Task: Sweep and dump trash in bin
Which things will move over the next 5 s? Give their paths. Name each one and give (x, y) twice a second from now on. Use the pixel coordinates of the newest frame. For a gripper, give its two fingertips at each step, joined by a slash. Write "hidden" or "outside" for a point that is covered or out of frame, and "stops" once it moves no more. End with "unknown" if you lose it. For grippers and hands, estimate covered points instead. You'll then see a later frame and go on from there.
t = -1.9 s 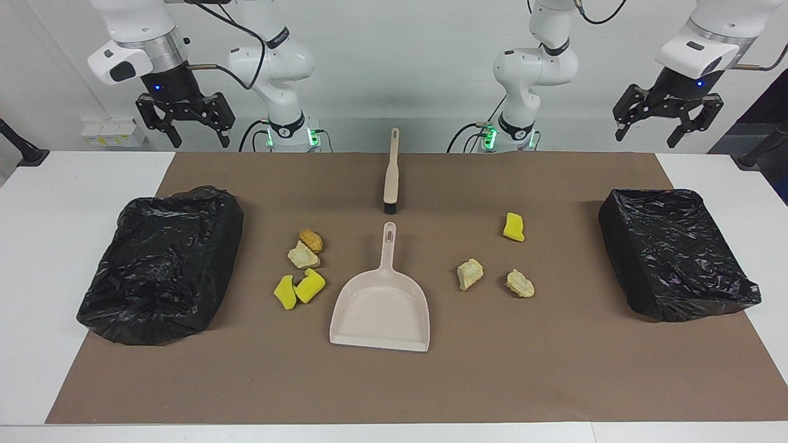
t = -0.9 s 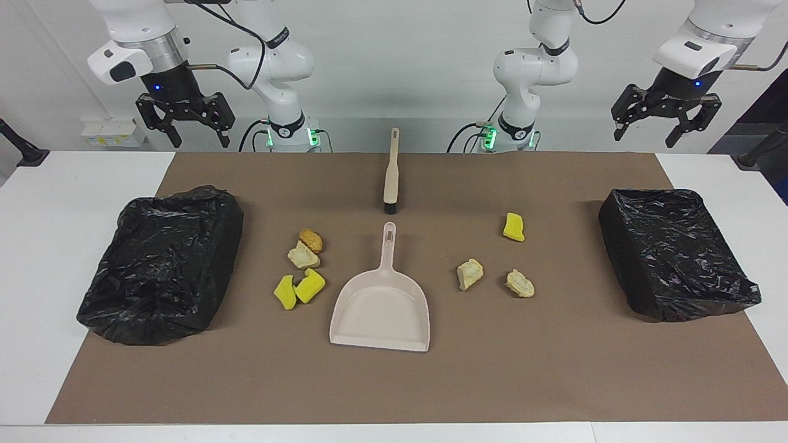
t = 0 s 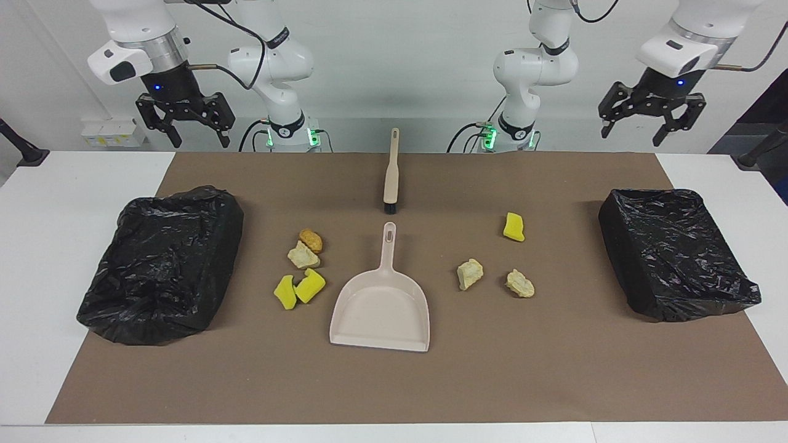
beige hand brush: (392, 171) (392, 171) (392, 171) (392, 171) (392, 171) (392, 171) (392, 171) (393, 172) (424, 184) (467, 187) (504, 192)
robot's left gripper: (578, 130)/(624, 139) (500, 117)/(539, 126) (430, 123)/(464, 129) (403, 119)/(434, 125) (380, 139)/(408, 144) (383, 145)/(404, 148) (385, 145)/(400, 147) (391, 145)/(398, 146) (416, 151)/(424, 151) (458, 152)/(466, 150) (482, 157)/(490, 153)
robot's right gripper: (180, 145)/(224, 145) (182, 148)/(226, 148) (187, 152)/(230, 152) (190, 154)/(233, 154) (190, 154)/(233, 154) (190, 155)/(233, 154) (190, 155)/(233, 155) (191, 155)/(233, 155) (218, 160)/(260, 161) (311, 215)/(349, 220) (360, 247)/(395, 251)

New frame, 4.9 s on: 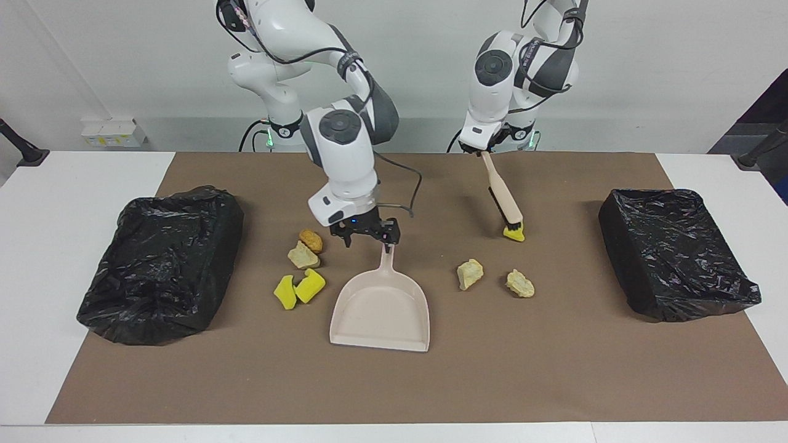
beige hand brush: (501, 191) (517, 196) (526, 208) (517, 231) (529, 238) (540, 251) (527, 260) (484, 250) (438, 234) (443, 231) (473, 231)
beige dustpan: (380, 299) (380, 299) (379, 298) (376, 289) (393, 257) (401, 244) (411, 251) stops
yellow sponge piece: (513, 226) (513, 226) (510, 231) (497, 246) (494, 250) (494, 250) (492, 248) (475, 240) (459, 242) (456, 253) (451, 255)
pale bread chunk: (469, 273) (469, 273) (469, 273) (469, 273) (469, 273) (469, 273) (467, 273) (446, 271) (406, 267) (411, 266) (415, 267)
pale bread chunk: (520, 283) (520, 283) (520, 283) (520, 283) (520, 283) (520, 283) (509, 279) (467, 266) (411, 247) stops
robot's left gripper: (478, 155)/(486, 152) (498, 171)/(506, 166) (490, 192)/(496, 188) (486, 199)/(494, 196) (503, 202)/(512, 199) (523, 218)/(532, 217) (516, 223)/(525, 223) (483, 215)/(492, 217) (440, 199)/(449, 202) (447, 191)/(456, 192) (473, 196)/(482, 197)
robot's right gripper: (350, 245)/(386, 250) (367, 250)/(400, 254) (376, 253)/(392, 255) (374, 246)/(386, 246) (350, 219)/(360, 211) (358, 226)/(363, 217) (370, 229)/(376, 220) stops

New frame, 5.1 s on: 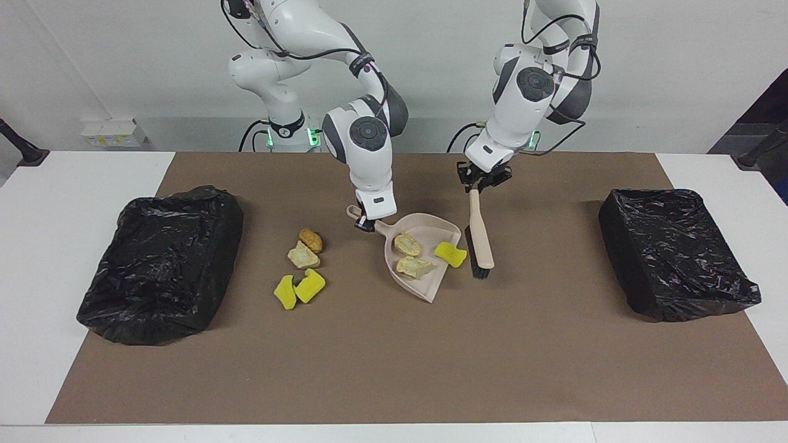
beige hand brush: (478, 231) (477, 240) (459, 227) (461, 212) (454, 195) (431, 176) (414, 163) (403, 160) stops
beige dustpan: (415, 252) (415, 252) (415, 252) (414, 254) (395, 251) (351, 241) (291, 229) (139, 212) (114, 208) (104, 199) (147, 203)
yellow sponge piece: (451, 255) (451, 255) (432, 255) (425, 256) (406, 254) (362, 243) (304, 231) (160, 216) (191, 223) (166, 219) hidden
pale bread chunk: (415, 267) (414, 267) (415, 274) (414, 277) (392, 275) (343, 265) (281, 253) (134, 237) (188, 251) (197, 260) (197, 260)
pale bread chunk: (408, 245) (408, 245) (404, 248) (402, 251) (382, 247) (335, 235) (275, 223) (131, 207) (179, 220) (162, 239) hidden
robot's left gripper: (474, 199)/(483, 200) (467, 200)/(475, 201) (452, 186)/(461, 189) (458, 174)/(467, 175) (444, 163)/(452, 162) (409, 141)/(417, 140) (396, 132)/(404, 131) (393, 134)/(400, 134) (385, 139)/(408, 137) (427, 165)/(461, 168) (513, 163)/(555, 171)
robot's right gripper: (371, 231)/(377, 222) (372, 231)/(377, 222) (371, 231)/(377, 222) (371, 231)/(377, 222) (355, 230)/(362, 221) (286, 205)/(295, 196) (185, 184)/(197, 175) (73, 175)/(84, 166) (53, 192)/(56, 180) (29, 165)/(35, 153) (116, 157)/(130, 150)

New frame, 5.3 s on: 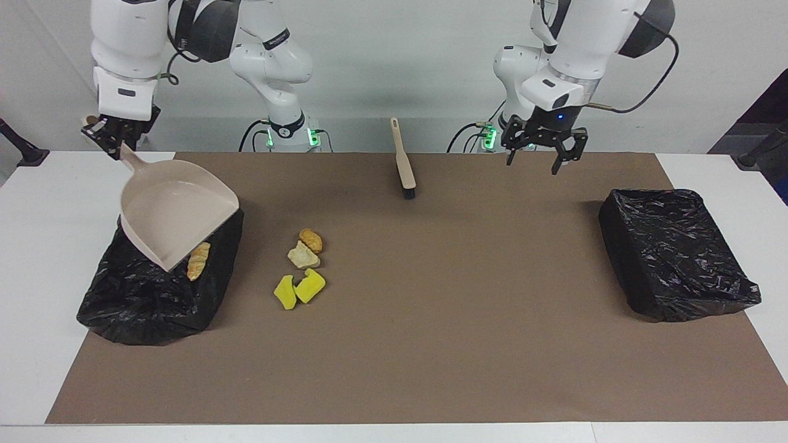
beige dustpan: (172, 206) (316, 263) (382, 288) (412, 291) (417, 288) stops
robot's left gripper: (560, 147)/(605, 153) (597, 132)/(645, 139) (597, 134)/(646, 141) (598, 132)/(647, 139) (599, 132)/(647, 139) (598, 132)/(647, 139) (598, 132)/(647, 139) (599, 126)/(646, 132) (556, 151)/(603, 159) (482, 194)/(524, 204) (409, 218)/(445, 225)
robot's right gripper: (191, 176)/(206, 172) (316, 223)/(330, 222) (388, 241)/(400, 240) (404, 243)/(416, 242) (394, 244)/(422, 240) (364, 218)/(400, 216) (386, 164)/(418, 158) (384, 139)/(412, 133) (384, 144)/(410, 138) (391, 142)/(404, 139) (391, 139)/(399, 138)

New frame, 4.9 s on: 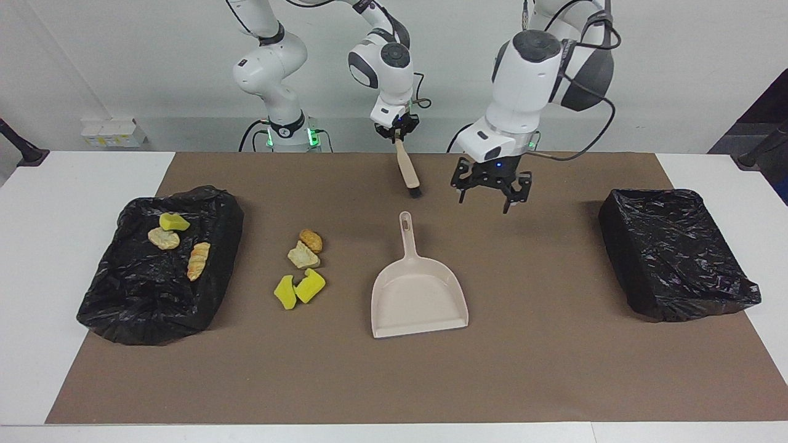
beige hand brush: (405, 161) (395, 166) (315, 203) (256, 228) (230, 258) (228, 263) (261, 262) (248, 256) (275, 257) (320, 261) (334, 251)
beige dustpan: (417, 288) (417, 288) (417, 288) (408, 290) (403, 278) (401, 270) (403, 264) (406, 253) (407, 248) stops
pale bread chunk: (303, 255) (303, 255) (303, 255) (303, 255) (303, 255) (303, 255) (303, 255) (303, 255) (313, 252) (325, 247) (335, 238)
yellow sponge piece: (309, 285) (309, 285) (309, 285) (309, 285) (309, 285) (309, 285) (309, 285) (309, 285) (322, 281) (339, 275) (365, 266)
yellow sponge wedge: (286, 292) (286, 292) (286, 292) (286, 292) (286, 292) (286, 292) (287, 292) (286, 292) (300, 285) (320, 276) (336, 263)
robot's left gripper: (421, 215)/(457, 222) (394, 229)/(428, 233) (394, 236)/(425, 239) (406, 242)/(417, 243) (424, 228)/(435, 232) (441, 222)/(450, 229) (447, 223)/(452, 232) (451, 225)/(454, 235) stops
robot's right gripper: (392, 140)/(400, 139) (371, 147)/(379, 146) (321, 174)/(330, 175) (264, 192)/(274, 194) (233, 220)/(244, 221) (248, 227)/(258, 228) (280, 220)/(290, 220) (241, 214)/(252, 215) (260, 228)/(270, 228) (315, 226)/(324, 224) (367, 207)/(375, 203)

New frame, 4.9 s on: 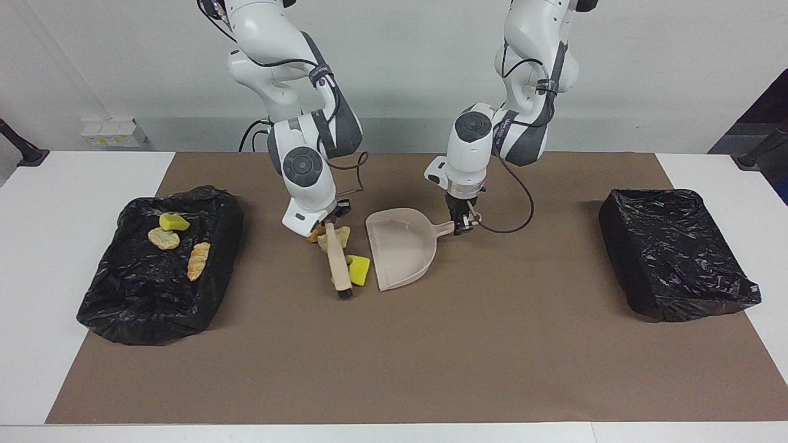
beige hand brush: (337, 257) (319, 228) (304, 210) (327, 226) (332, 226) (326, 225) (331, 226) (367, 223) (372, 222) (364, 222) (387, 201)
golden brown bread piece: (318, 233) (322, 230) (323, 230) (340, 234) (347, 233) (347, 233) (356, 234) (384, 232) (390, 234) (393, 233) (405, 229)
pale bread chunk: (335, 239) (336, 236) (336, 235) (351, 235) (362, 236) (364, 236) (378, 237) (407, 239) (408, 239) (409, 239) (414, 241)
yellow sponge piece: (357, 269) (397, 252) (420, 242) (421, 242) (421, 241) (421, 241) (422, 242) (425, 242) stops
yellow sponge wedge: (339, 267) (325, 248) (312, 238) (341, 254) (352, 253) (345, 254) (341, 266) (375, 268) (380, 268) (371, 269) (386, 262)
robot's right gripper: (364, 209)/(372, 206) (324, 178)/(334, 177) (297, 176)/(306, 176) (327, 197)/(336, 196) (339, 188)/(349, 186) (307, 184)/(316, 184) (317, 196)/(326, 195) (371, 189)/(379, 187) (349, 186)/(358, 185) (356, 187)/(365, 186) (392, 164)/(400, 162)

